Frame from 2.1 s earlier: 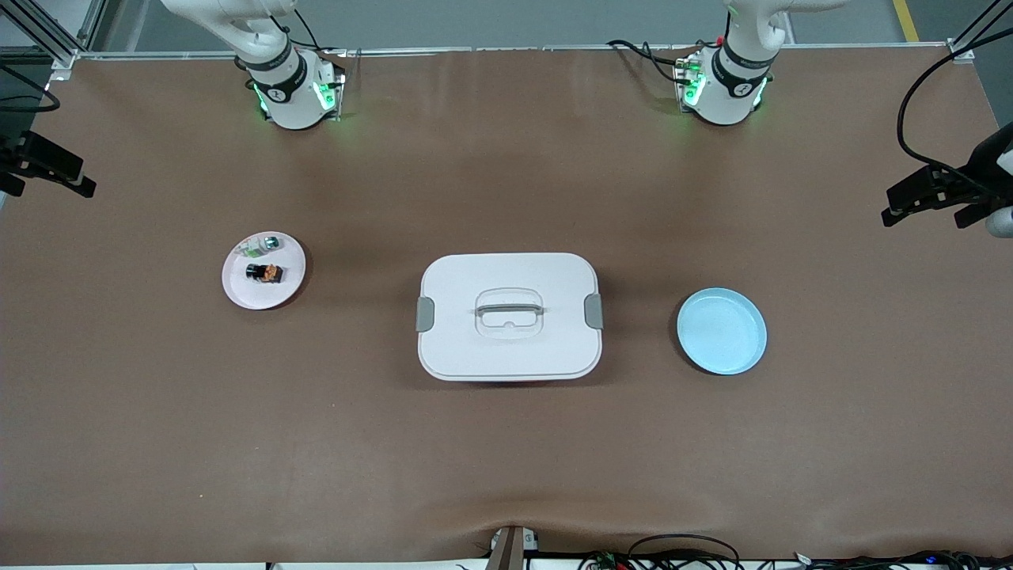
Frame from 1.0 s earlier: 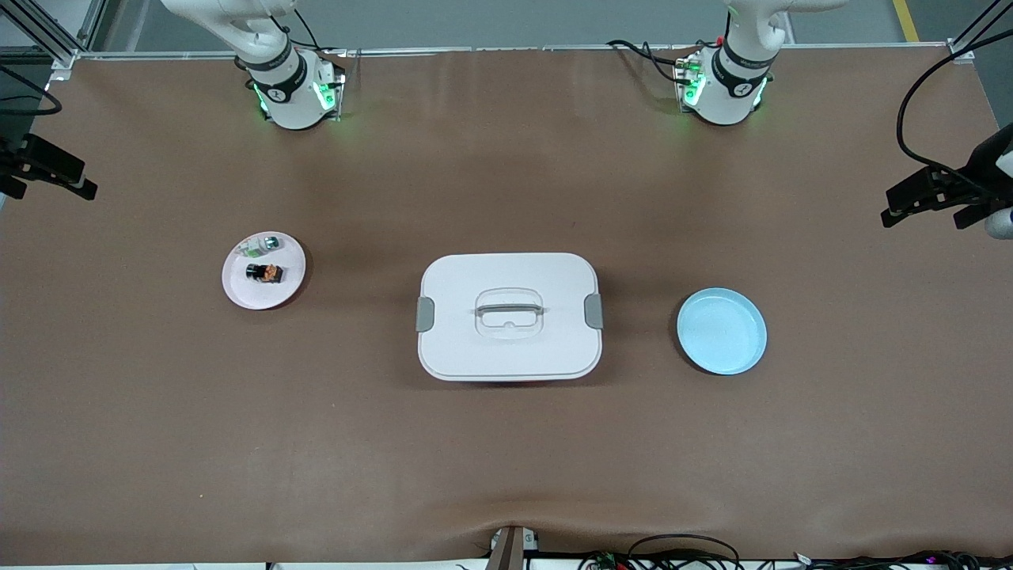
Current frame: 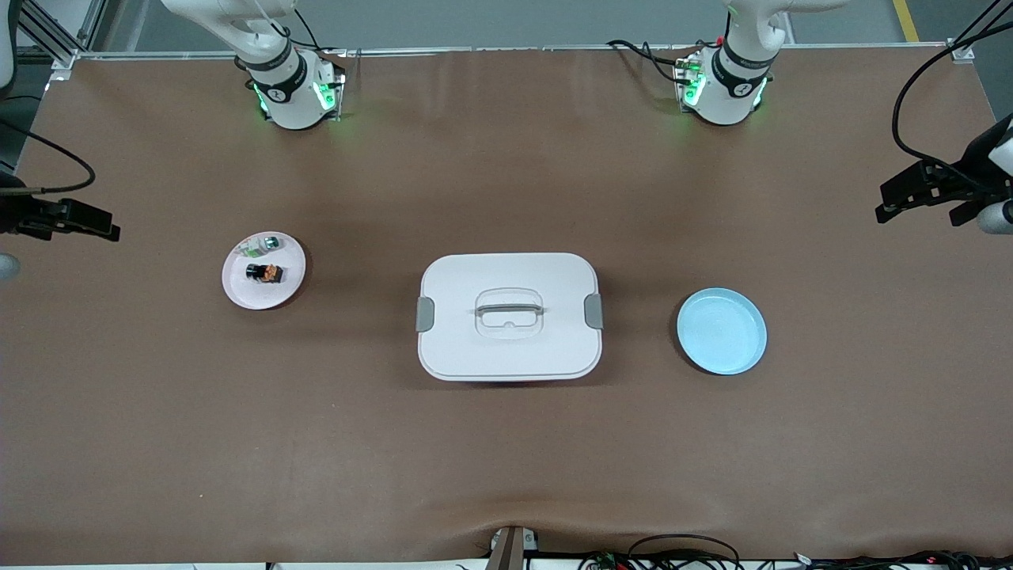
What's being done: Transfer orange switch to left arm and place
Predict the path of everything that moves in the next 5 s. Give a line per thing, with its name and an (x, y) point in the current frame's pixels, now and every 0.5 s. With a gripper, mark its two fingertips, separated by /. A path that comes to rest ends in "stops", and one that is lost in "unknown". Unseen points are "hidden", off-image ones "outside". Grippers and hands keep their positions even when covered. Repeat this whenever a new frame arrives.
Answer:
orange and black switch: (264, 274) (264, 274) (264, 274) (264, 274) (264, 274) (264, 274) (264, 274) (264, 274) (264, 274) (284, 263) (309, 250)
robot's left gripper: (881, 217)/(949, 220) (892, 193)/(960, 196) (888, 136)/(956, 141) (862, 134)/(928, 139) (867, 97)/(941, 106) (914, 51)/(994, 59) (891, 90)/(965, 99) (860, 151)/(925, 158) (863, 161)/(927, 167) (874, 181)/(936, 184) (852, 203)/(916, 206)
robot's right gripper: (52, 233)/(115, 234) (93, 255)/(147, 257) (155, 264)/(201, 267) (197, 271)/(238, 276) (225, 278)/(264, 284) (235, 276)/(273, 281) (241, 269)/(278, 274) (244, 269)/(279, 274) (247, 272)/(275, 276) (238, 258)/(265, 266) (253, 237)/(279, 255)

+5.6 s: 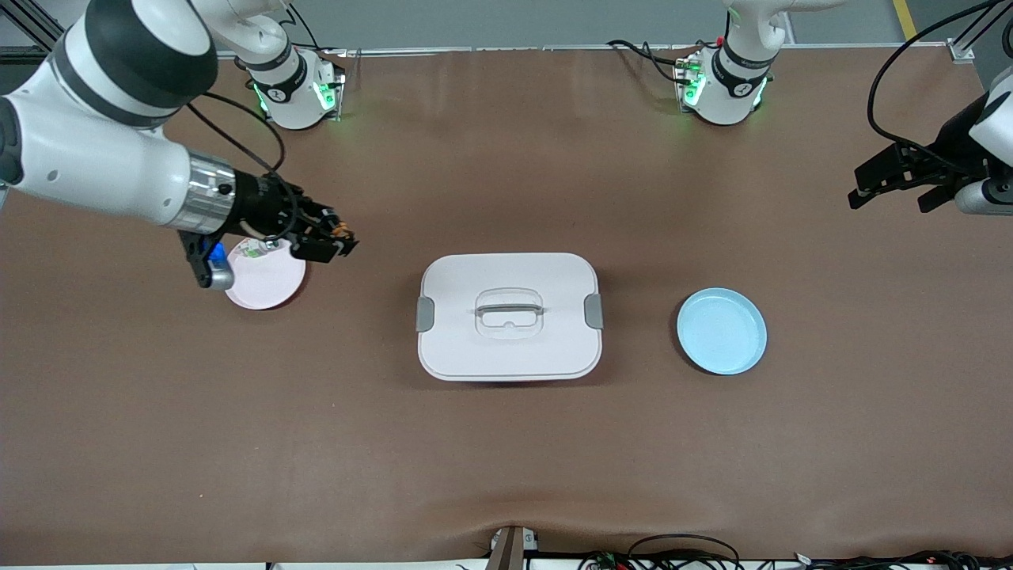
orange and black switch: (337, 234) (408, 227) (497, 223) (552, 256) (567, 265) (577, 256) (585, 250) (586, 251) (589, 252) (610, 250) (631, 249)
robot's left gripper: (853, 203)/(917, 207) (846, 203)/(910, 207) (740, 220)/(792, 224) (674, 211)/(710, 224) (603, 243)/(642, 255) (583, 244)/(623, 257) (566, 236)/(607, 250) (568, 239)/(606, 252) (572, 242)/(588, 248) (573, 244)/(589, 250) (605, 243)/(623, 248)
robot's right gripper: (336, 215)/(355, 245) (399, 207)/(415, 243) (497, 200)/(508, 240) (565, 238)/(570, 280) (579, 234)/(577, 278) (589, 226)/(586, 270) (599, 221)/(595, 265) (600, 222)/(596, 267) (602, 223)/(598, 268) (596, 221)/(590, 277) (535, 227)/(534, 289)

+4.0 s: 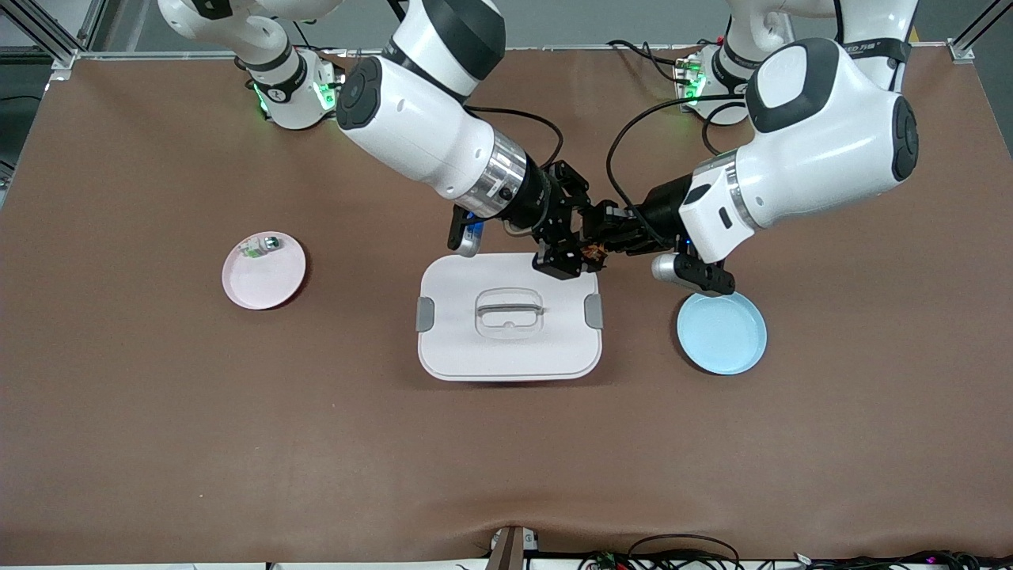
orange and black switch: (587, 252) (608, 250) (629, 249) (672, 254) (727, 264) (762, 288) (761, 301) (739, 310) (726, 318) stops
robot's left gripper: (572, 242)/(588, 248) (573, 244)/(589, 250) (600, 245)/(617, 250) (662, 233)/(682, 237) (715, 249)/(734, 249) (751, 285)/(768, 281) (749, 306)/(761, 294) (733, 325)/(739, 311) (722, 334)/(728, 320) stops
robot's right gripper: (602, 223)/(598, 268) (598, 221)/(592, 275) (543, 228)/(541, 289) (451, 221)/(472, 273) (318, 239)/(360, 275) (190, 246)/(253, 255) (50, 235)/(117, 233) (26, 215)/(94, 215) (24, 185)/(91, 185) (25, 168)/(91, 167) (23, 175)/(89, 175)

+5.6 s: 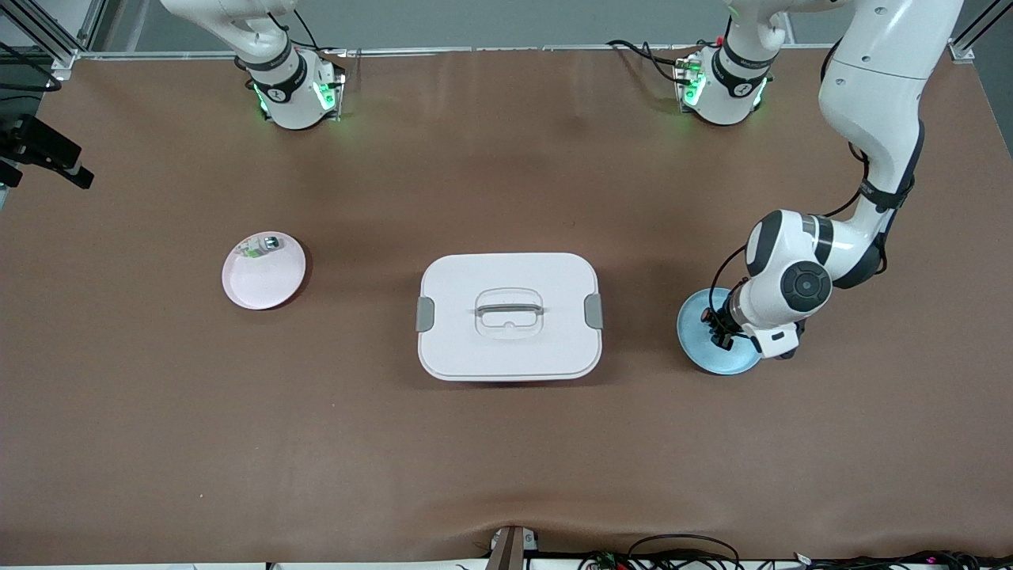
robot's left gripper: (715, 332)/(722, 314) (717, 348)/(731, 311) (747, 365)/(761, 322) (804, 334)/(827, 291) (837, 314)/(884, 295) (860, 299)/(918, 291) (883, 298)/(948, 291) (877, 302)/(940, 295) (867, 301)/(931, 294) (866, 296)/(930, 288) (879, 275)/(941, 267)

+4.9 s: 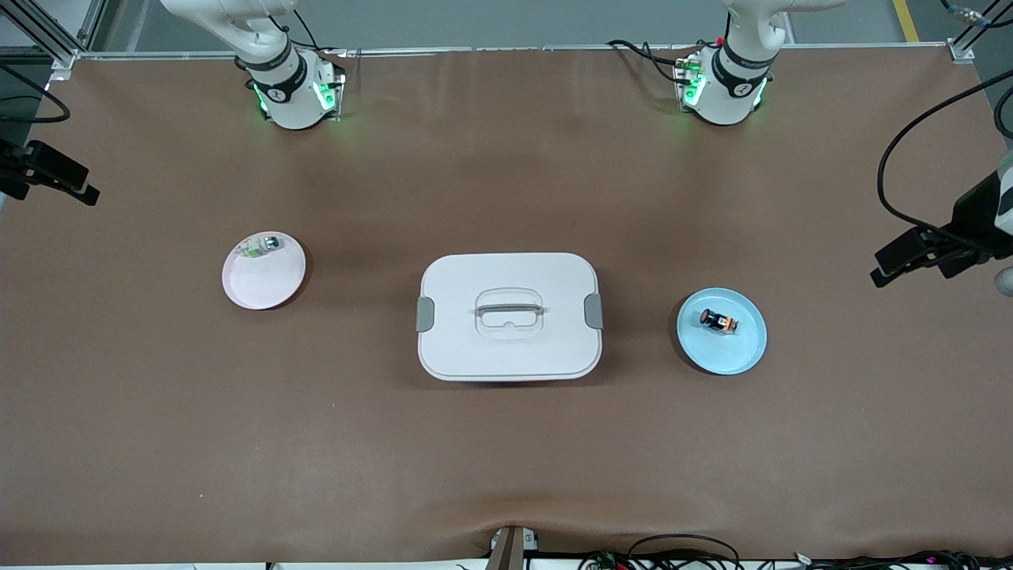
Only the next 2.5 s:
robot's left gripper: (877, 282)/(940, 274) (872, 257)/(937, 255) (875, 252)/(942, 251) (873, 253)/(939, 253) (863, 251)/(930, 252) (858, 248)/(925, 249)

